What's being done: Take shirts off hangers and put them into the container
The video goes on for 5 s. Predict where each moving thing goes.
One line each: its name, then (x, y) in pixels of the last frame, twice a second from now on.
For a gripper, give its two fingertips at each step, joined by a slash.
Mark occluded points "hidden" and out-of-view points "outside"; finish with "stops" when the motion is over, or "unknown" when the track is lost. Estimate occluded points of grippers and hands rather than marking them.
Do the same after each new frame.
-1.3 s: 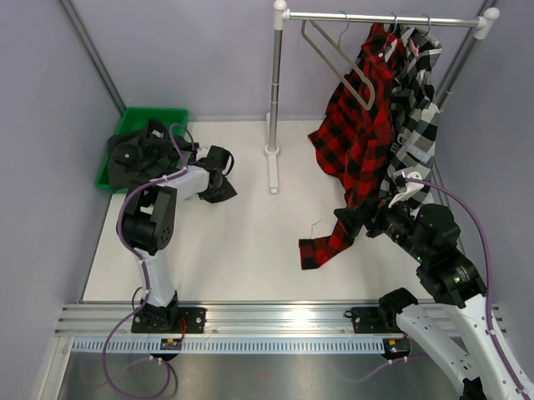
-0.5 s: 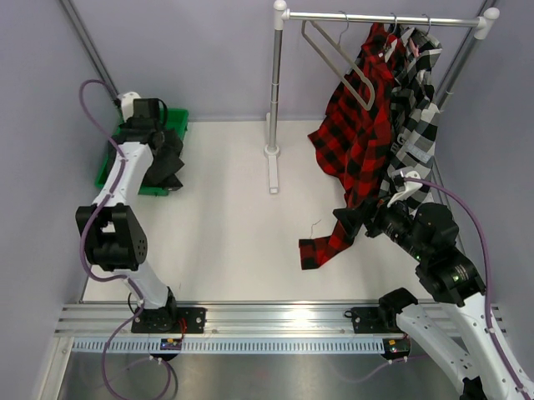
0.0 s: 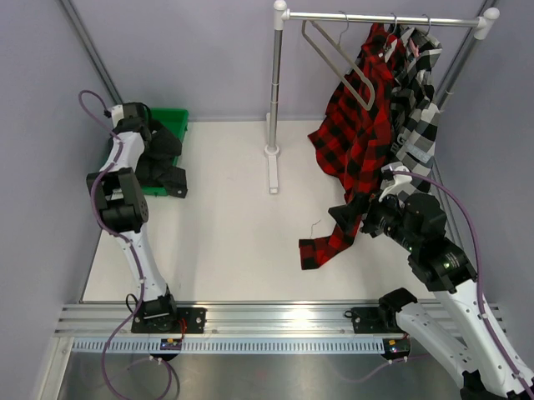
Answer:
robot's left gripper: (127, 156)/(127, 156) (122, 168)/(136, 161) (111, 143)/(135, 127) (159, 191)/(185, 177) (168, 198)/(191, 185) (169, 194)/(186, 182) (176, 190)/(178, 189) (163, 168)/(163, 168) (145, 147)/(146, 147) (149, 160)/(161, 153) (146, 162)/(161, 153)

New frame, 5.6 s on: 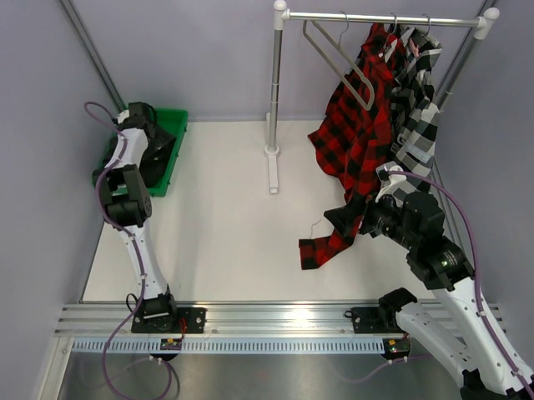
robot's left gripper: (139, 165)/(158, 149) (124, 151)/(144, 133) (153, 152)/(165, 144) (160, 154)/(169, 148) (152, 165)/(165, 156) (137, 143)/(155, 130) (112, 185)/(129, 167) (112, 189)/(127, 172) (119, 187)/(135, 172) (126, 184)/(142, 169) (130, 163)/(145, 148)

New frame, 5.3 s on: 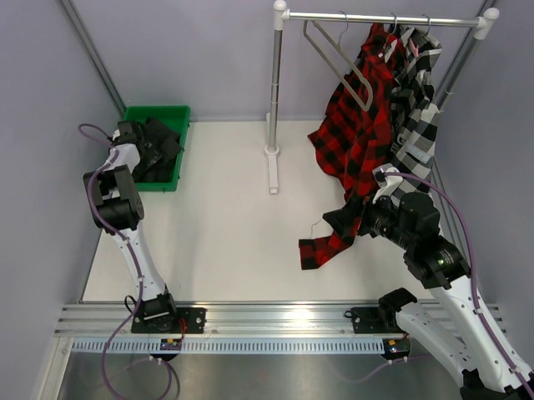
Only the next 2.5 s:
robot's left gripper: (143, 176)/(158, 162) (138, 169)/(156, 152) (117, 148)/(138, 126) (106, 178)/(137, 162) (117, 215)/(153, 210) (122, 227)/(157, 222)
robot's right gripper: (325, 214)/(348, 206) (325, 215)/(349, 206) (332, 216)/(356, 206) (353, 217)/(380, 207) (384, 214)/(417, 210) (386, 217)/(420, 215)

